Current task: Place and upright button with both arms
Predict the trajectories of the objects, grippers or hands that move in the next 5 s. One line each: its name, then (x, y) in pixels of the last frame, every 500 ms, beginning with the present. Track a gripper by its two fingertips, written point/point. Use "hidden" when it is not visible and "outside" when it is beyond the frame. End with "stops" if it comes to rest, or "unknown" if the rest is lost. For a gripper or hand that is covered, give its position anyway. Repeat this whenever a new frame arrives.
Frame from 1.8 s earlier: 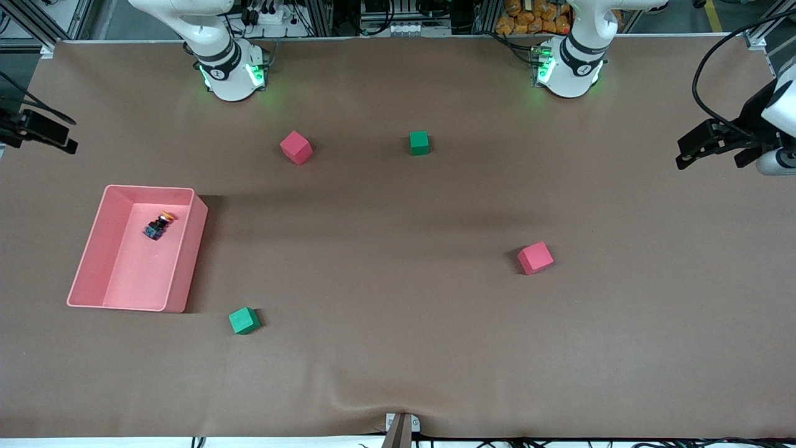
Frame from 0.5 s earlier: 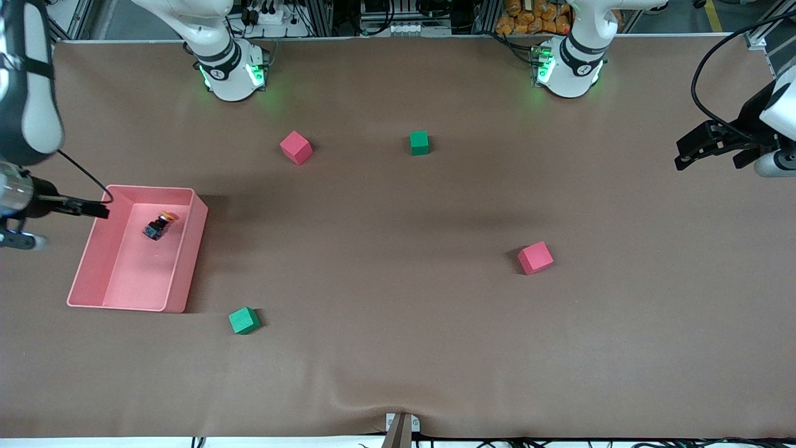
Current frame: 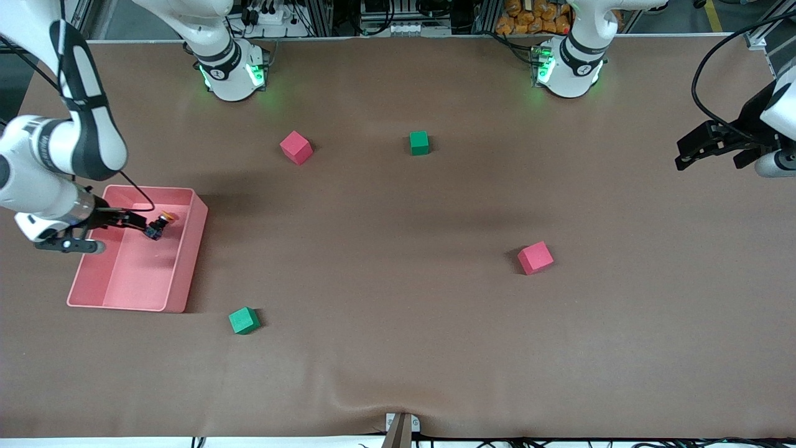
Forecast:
black push button with orange cap: (158, 225) (158, 225) (158, 225) (158, 225) (157, 225) (136, 230) (130, 234) (185, 243) hidden hidden hidden
robot's right gripper: (109, 225)/(144, 228) (134, 230)/(165, 231) (137, 229)/(168, 230) (137, 230)/(168, 230) (146, 231)/(162, 231) (120, 235)/(137, 233) (113, 242)/(131, 239) (183, 264)/(202, 254) (265, 267)/(281, 254) (370, 259)/(382, 246) (404, 242)/(416, 231)

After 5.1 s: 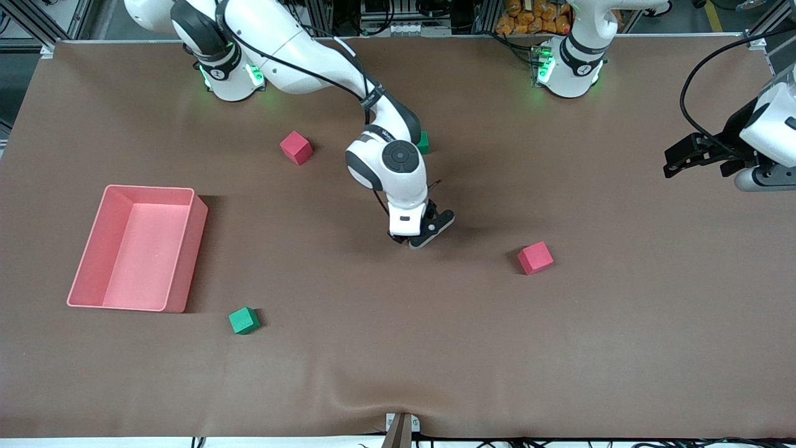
robot's left gripper: (668, 174)/(720, 172) (661, 176)/(713, 174) (613, 196)/(663, 195) (526, 218)/(571, 212) (443, 225)/(484, 217) (405, 228)/(442, 220) (396, 233)/(430, 223) (398, 243)/(429, 232) (399, 238)/(426, 229) (406, 237)/(430, 230) (406, 237)/(428, 230)
robot's right gripper: (409, 239)/(422, 229) (403, 247)/(428, 228) (344, 250)/(378, 234) (232, 247)/(274, 240) (144, 251)/(185, 255) (139, 245)/(176, 252) (144, 246)/(180, 253) stops

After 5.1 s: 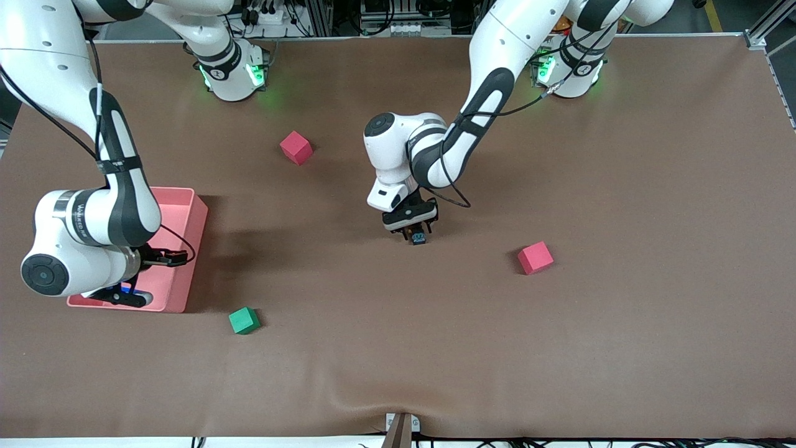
black push button with orange cap: (417, 229) (417, 229) (413, 232) (404, 234) (390, 233) (377, 230) (377, 234) (377, 243) (378, 253) (382, 257) (368, 241)
robot's left gripper: (406, 237)/(428, 230) (408, 236)/(426, 230) (408, 237)/(421, 233) (397, 241)/(411, 235) (389, 240)/(402, 232) (376, 238)/(387, 228) (374, 245)/(382, 233) (377, 258)/(381, 244) (378, 268)/(379, 252) (383, 268)/(382, 253) (365, 248)/(365, 233)

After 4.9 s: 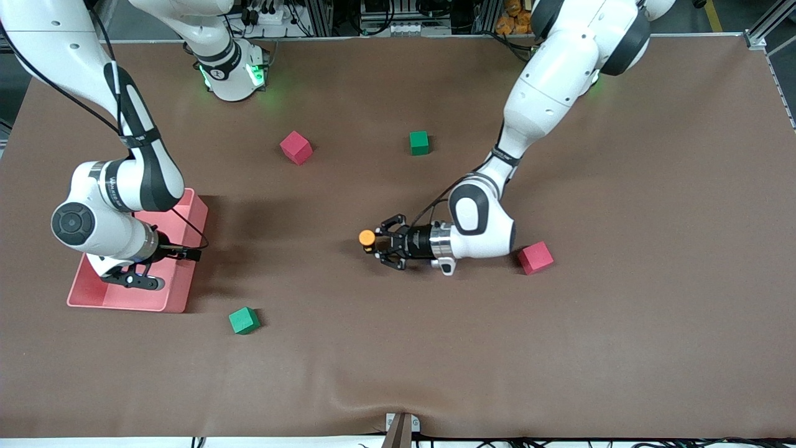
robot's left gripper: (367, 252)/(367, 237) (366, 248)/(366, 233) (368, 246)/(368, 231) (368, 248)/(369, 226) (372, 253)/(374, 221) (387, 257)/(394, 226) (432, 269)/(448, 240) (478, 281)/(502, 256) (532, 274)/(566, 255) (630, 228)/(677, 224) (686, 158)/(742, 157)
robot's right gripper: (163, 252)/(196, 257) (173, 255)/(205, 260) (173, 254)/(205, 257) (166, 250)/(201, 250) (164, 233)/(203, 231) (134, 210)/(179, 207) (77, 159)/(127, 159) (49, 152)/(97, 154) (49, 147)/(96, 149) (61, 141)/(110, 145) (55, 136)/(105, 137)

